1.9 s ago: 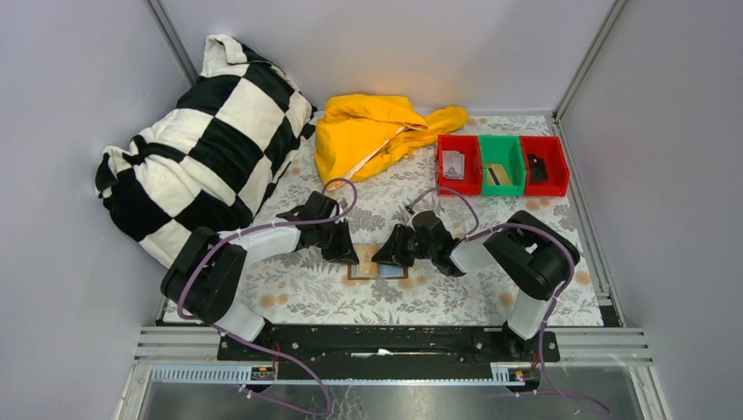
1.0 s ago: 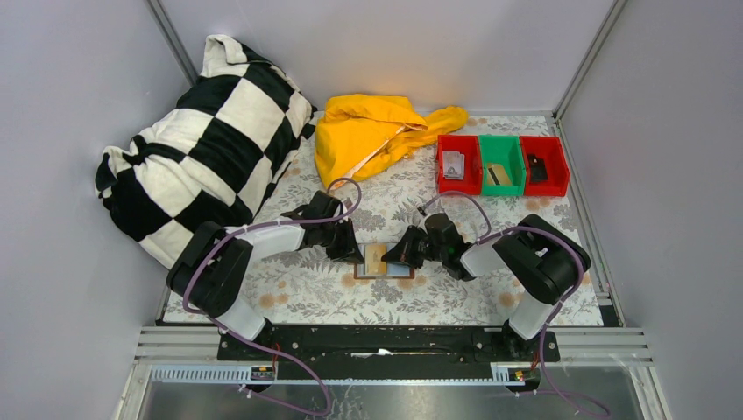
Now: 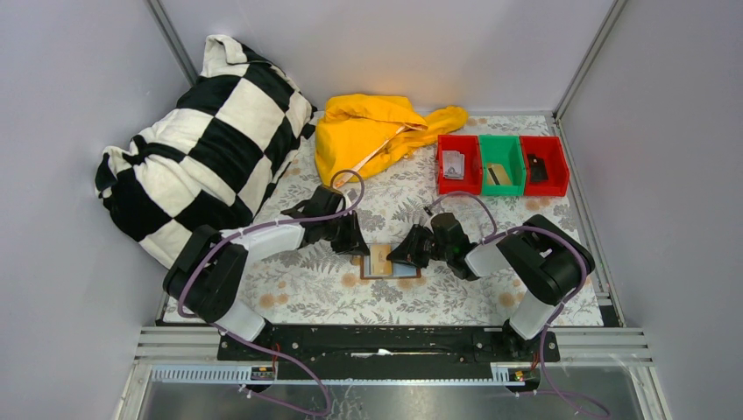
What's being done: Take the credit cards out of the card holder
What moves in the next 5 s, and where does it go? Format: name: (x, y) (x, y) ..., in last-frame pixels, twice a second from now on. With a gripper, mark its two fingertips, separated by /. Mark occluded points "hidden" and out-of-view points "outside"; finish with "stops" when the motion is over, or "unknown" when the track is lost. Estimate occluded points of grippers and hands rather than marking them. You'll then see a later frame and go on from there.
gold credit card: (381, 260) (381, 260) (383, 260) (386, 261) (389, 261) (395, 261) stops
robot's left gripper: (369, 253)/(370, 253) (372, 260)/(373, 260) (373, 261)/(374, 261) (376, 261)/(377, 261) (376, 261)/(376, 261) (375, 261)/(376, 261) (372, 259)/(372, 259) (381, 257)/(382, 257) stops
robot's right gripper: (387, 256)/(390, 258) (388, 257)/(390, 258) (391, 260)/(391, 260) (395, 259)/(398, 261) (397, 260)/(397, 260) (405, 258)/(405, 258) stops

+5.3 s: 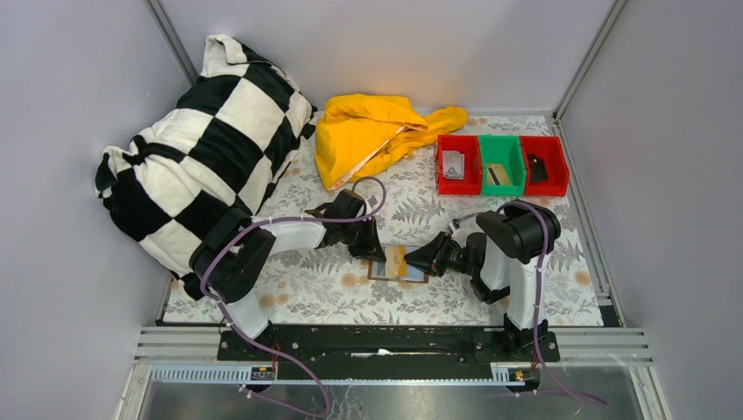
gold credit card: (397, 261) (397, 261) (397, 261) (398, 262) (403, 258) (408, 252) (414, 246) (435, 204) (504, 155) (507, 147) (499, 164)
robot's left gripper: (385, 261)/(385, 261) (386, 261)/(386, 261) (386, 261)/(387, 261) (387, 261)/(387, 261) (388, 261)/(389, 261) (389, 261)/(389, 261) (388, 260)/(389, 260) (377, 243)/(381, 243) (369, 236)/(374, 237) (359, 244)/(369, 245) (361, 244)/(372, 245)
robot's right gripper: (405, 257)/(406, 261) (405, 259)/(406, 261) (405, 259)/(406, 261) (405, 260)/(406, 262) (404, 263)/(405, 264) (405, 263)/(405, 263) (418, 251)/(418, 251) (441, 206)/(441, 206) (510, 155)/(510, 155) (511, 145)/(511, 145) (497, 157)/(497, 157)

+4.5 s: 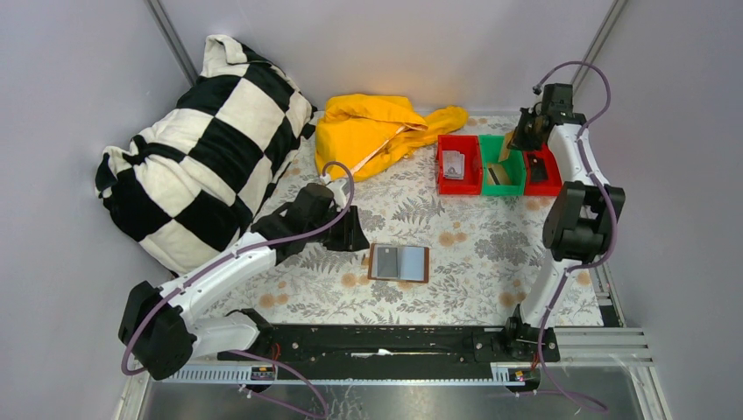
gold credit card: (507, 146) (498, 166) (498, 172) stops
black credit card: (387, 262) (387, 262) (387, 262) (387, 262) (387, 262) (385, 262) (384, 261) (382, 260) (385, 260) (400, 261) (406, 263)
robot's left gripper: (358, 244)/(369, 245) (362, 245)/(373, 246) (363, 245)/(375, 245) (359, 257)/(372, 256) (367, 265)/(381, 264) (370, 269)/(384, 268) (373, 268)/(387, 267) (372, 268)/(388, 267) (380, 264)/(394, 263) (402, 266)/(414, 265) (402, 253)/(415, 252)
robot's right gripper: (510, 146)/(510, 146) (497, 157)/(497, 157) (501, 146)/(517, 151) (412, 221)/(424, 220) (413, 256)/(424, 257) (413, 260)/(424, 260) (412, 261)/(422, 261) (409, 259)/(419, 260) (409, 259)/(418, 260) (409, 260)/(419, 261) (430, 267)/(442, 269)

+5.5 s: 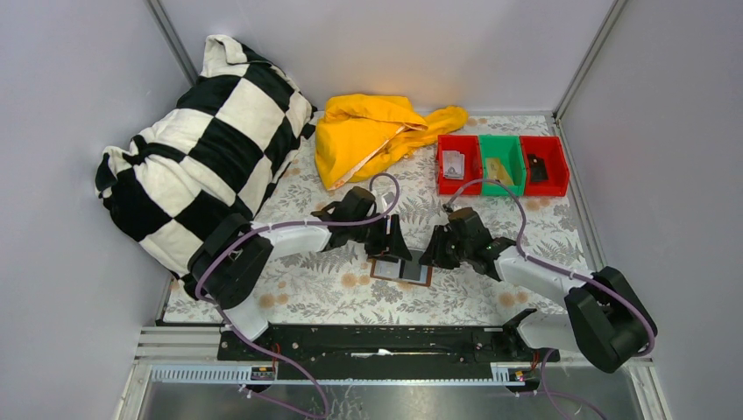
black credit card: (412, 266) (410, 265) (408, 264) (402, 261) (391, 256) (381, 252) (385, 245) (390, 238) (413, 200) hidden hidden
robot's left gripper: (400, 261)/(412, 259) (401, 265)/(413, 262) (396, 267)/(409, 265) (397, 267)/(406, 266) (397, 264)/(397, 264) (375, 256)/(375, 256) (379, 243)/(379, 243) (384, 240)/(384, 240) (372, 238)/(382, 237) (355, 224)/(369, 223) (352, 227)/(365, 227)
robot's right gripper: (419, 261)/(424, 262) (417, 262)/(421, 262) (415, 261)/(419, 261) (413, 259)/(416, 260) (413, 259)/(416, 259) (407, 260)/(421, 261) (397, 239)/(407, 241) (394, 236)/(395, 237) (405, 218)/(405, 218) (497, 160)/(497, 160) (554, 143)/(554, 143)

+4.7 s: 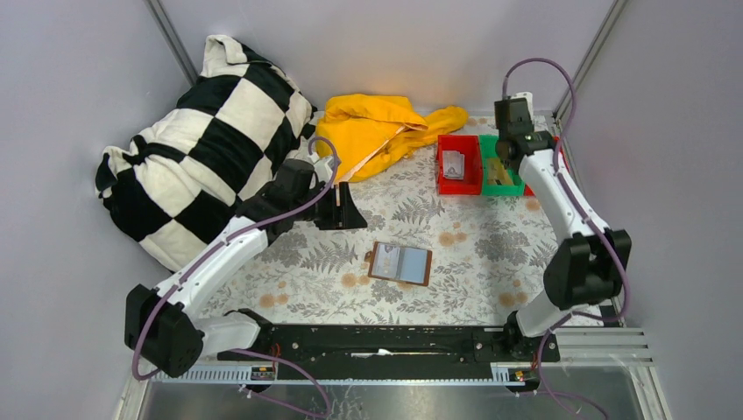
robot's left gripper: (353, 224)/(367, 224) (352, 231)/(365, 231) (352, 237)/(365, 237) (350, 242)/(363, 242) (351, 243)/(364, 242) (363, 256)/(377, 254) (378, 260)/(394, 258) (376, 257)/(393, 256) (378, 259)/(393, 257) (395, 257)/(407, 254) (379, 255)/(395, 253)
robot's right gripper: (525, 156)/(525, 156) (555, 145)/(555, 145) (551, 157)/(551, 157) (539, 161)/(548, 159) (537, 139)/(551, 140) (429, 221)/(438, 222) (414, 254)/(422, 256) (413, 259)/(421, 260) (412, 258)/(419, 259) stops

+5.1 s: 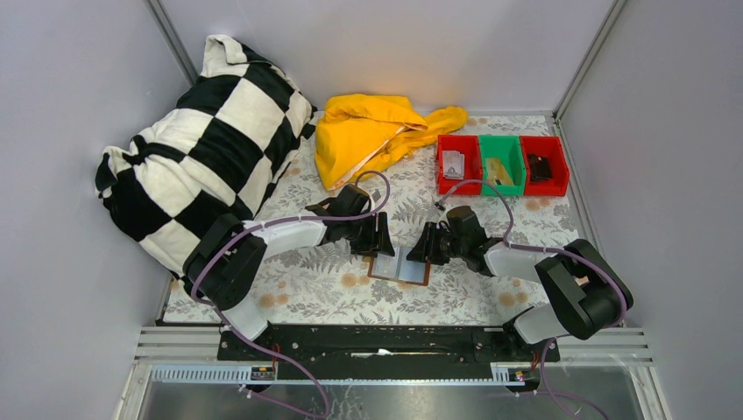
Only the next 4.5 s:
brown card holder: (399, 263) (404, 265) (408, 266) (413, 267) (414, 268) (409, 268) (400, 267) stops
robot's left gripper: (378, 255)/(394, 254) (379, 257)/(395, 256) (400, 258)/(411, 255) (412, 260)/(422, 257) (399, 257)/(413, 255) (391, 264)/(406, 262) (382, 262)/(399, 260) (374, 260)/(392, 259) (375, 262)/(393, 261) (370, 266)/(387, 265)
robot's right gripper: (407, 258)/(414, 259) (407, 258)/(413, 259) (407, 258)/(413, 259) (423, 262)/(432, 263) (438, 265)/(449, 266) (432, 266)/(440, 267) (423, 266)/(429, 267) stops

